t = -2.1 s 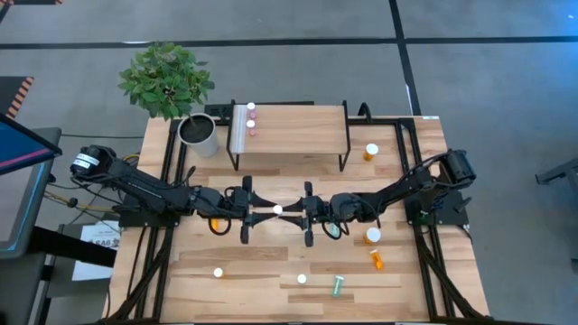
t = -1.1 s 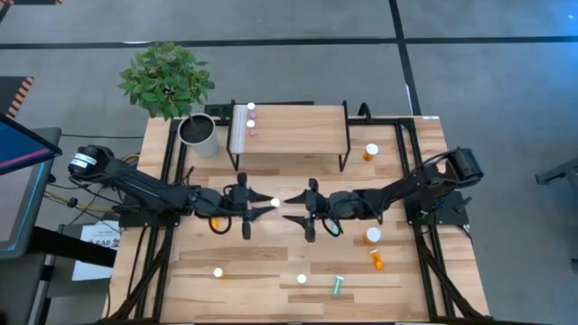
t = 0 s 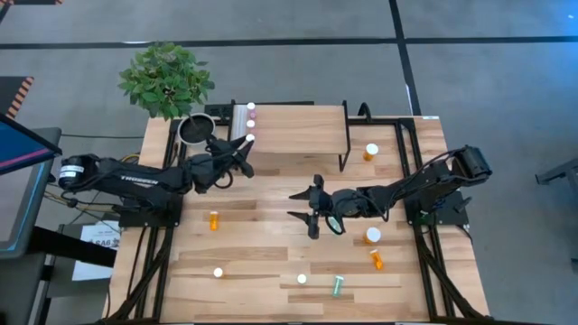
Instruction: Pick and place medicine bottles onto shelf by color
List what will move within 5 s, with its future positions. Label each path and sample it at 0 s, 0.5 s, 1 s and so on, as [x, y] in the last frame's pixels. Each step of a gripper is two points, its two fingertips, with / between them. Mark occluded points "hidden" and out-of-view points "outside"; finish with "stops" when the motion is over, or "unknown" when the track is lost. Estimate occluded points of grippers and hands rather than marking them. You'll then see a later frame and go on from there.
robot's left gripper: [248, 138]/[252, 141] [245, 138]/[249, 141] [247, 136]/[251, 139] [248, 136]/[251, 139] [246, 136]/[251, 140] [246, 135]/[252, 140] [243, 132]/[252, 139] [237, 129]/[246, 138] [245, 182]/[247, 195] [257, 207]/[257, 221] [257, 207]/[257, 221]
robot's right gripper: [287, 213]/[289, 198] [287, 212]/[289, 198] [287, 212]/[289, 198] [287, 212]/[289, 198] [286, 212]/[289, 197] [286, 212]/[289, 197] [286, 212]/[289, 197] [287, 214]/[289, 199] [302, 251]/[300, 234] [310, 273]/[307, 257] [303, 286]/[301, 271]

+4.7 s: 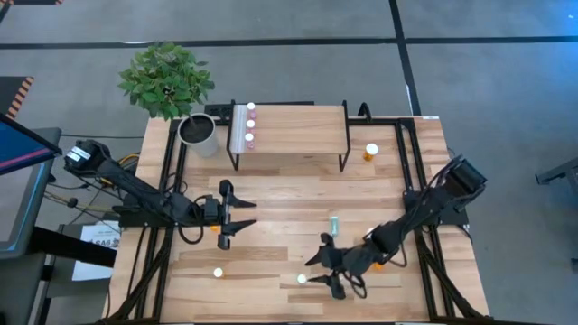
green medicine bottle with white cap: [302, 279] [302, 279] [300, 266] [297, 245] [290, 188] [282, 139] [280, 120] [281, 110] [278, 112] stops
robot's left gripper: [257, 206]/[257, 220] [257, 207]/[257, 221] [257, 207]/[257, 221] [258, 208]/[257, 221] [251, 202]/[251, 215] [246, 177]/[249, 189] [239, 156]/[242, 168] stops
robot's right gripper: [308, 281]/[306, 265] [302, 286]/[300, 271] [302, 282]/[301, 272] [299, 269]/[297, 260] [292, 184]/[292, 175] [281, 140]/[282, 132] [277, 116]/[279, 108] stops

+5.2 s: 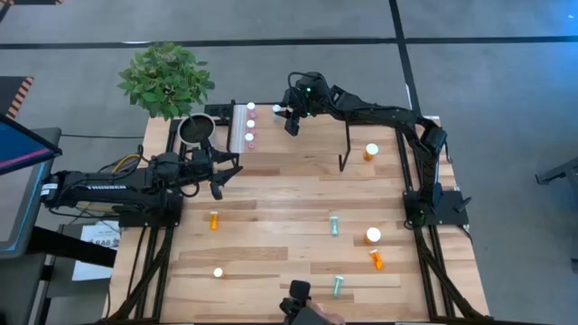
green medicine bottle with white cap: [334, 226] [334, 226] [334, 226] [334, 226] [334, 226] [334, 226] [334, 226] hidden hidden hidden [290, 234]
robot's left gripper: [239, 155]/[242, 166] [239, 155]/[242, 166] [239, 155]/[242, 166] [239, 155]/[242, 166] [241, 160]/[243, 171] [245, 184]/[245, 195] [255, 206]/[255, 217] [256, 205]/[255, 216] [256, 203]/[256, 214] [256, 203]/[256, 214] [264, 215]/[261, 227]
robot's right gripper: [275, 115]/[277, 108] [277, 116]/[279, 108] [277, 116]/[279, 108] [282, 115]/[286, 104] [314, 145]/[319, 132] [332, 194]/[339, 183] [330, 216]/[338, 207] [330, 223]/[340, 215] [331, 223]/[339, 217] [319, 227]/[324, 221] [283, 242]/[284, 232]

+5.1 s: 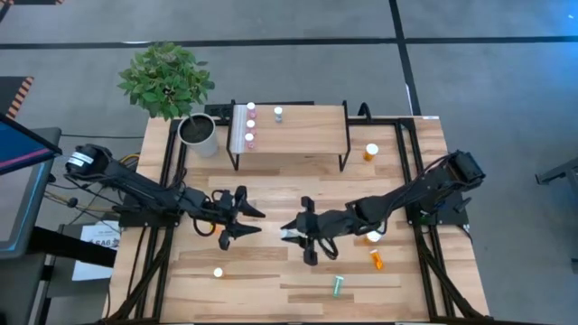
green medicine bottle with white cap: [290, 234] [280, 214] [278, 212] [278, 214] [279, 214] [279, 214] [277, 212] stops
robot's left gripper: [265, 217]/[262, 229] [266, 216]/[261, 231] [287, 211]/[282, 234] [287, 208]/[285, 223] [286, 216]/[285, 222] [287, 217]/[286, 223] [279, 212]/[279, 218] stops
robot's right gripper: [282, 240]/[282, 230] [272, 219]/[272, 207] [271, 213]/[271, 202] [271, 218]/[272, 207] [271, 217]/[271, 205] [275, 220]/[276, 206] [280, 219]/[280, 203] [275, 216]/[277, 201] [272, 217]/[273, 201] stops

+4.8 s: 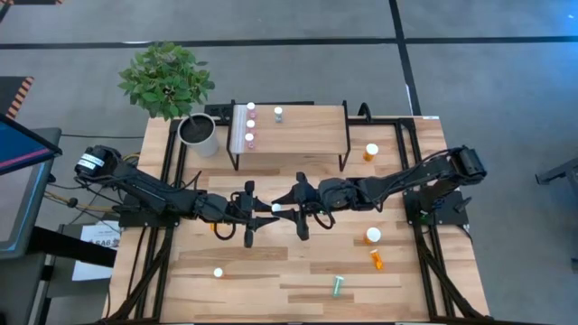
green medicine bottle with white cap: [276, 210] [276, 205] [276, 177] [276, 153] [275, 142] [275, 131] stops
robot's left gripper: [279, 211]/[279, 217] [275, 208]/[276, 216] [263, 194]/[266, 209] [251, 185]/[254, 199] [244, 176]/[246, 191] stops
robot's right gripper: [272, 213]/[273, 204] [272, 211]/[272, 201] [269, 186]/[271, 177] [276, 133]/[279, 126] [271, 116]/[275, 109] [267, 128]/[270, 121] [269, 131]/[272, 124] [270, 130]/[274, 123] stops

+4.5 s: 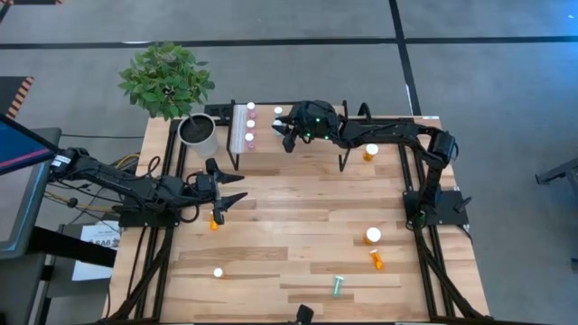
robot's left gripper: [245, 178]/[247, 193] [245, 178]/[247, 193] [245, 179]/[247, 193] [245, 180]/[247, 194] [246, 190]/[245, 205] [255, 223]/[252, 239] [255, 237]/[251, 253] stops
robot's right gripper: [272, 127]/[276, 121] [271, 129]/[276, 120] [278, 126]/[284, 115] [301, 181]/[303, 167] [315, 226]/[318, 211] [322, 266]/[323, 250] [333, 279]/[340, 266] [340, 284]/[349, 273] [338, 286]/[350, 278] [334, 290]/[346, 283] [339, 296]/[349, 286]

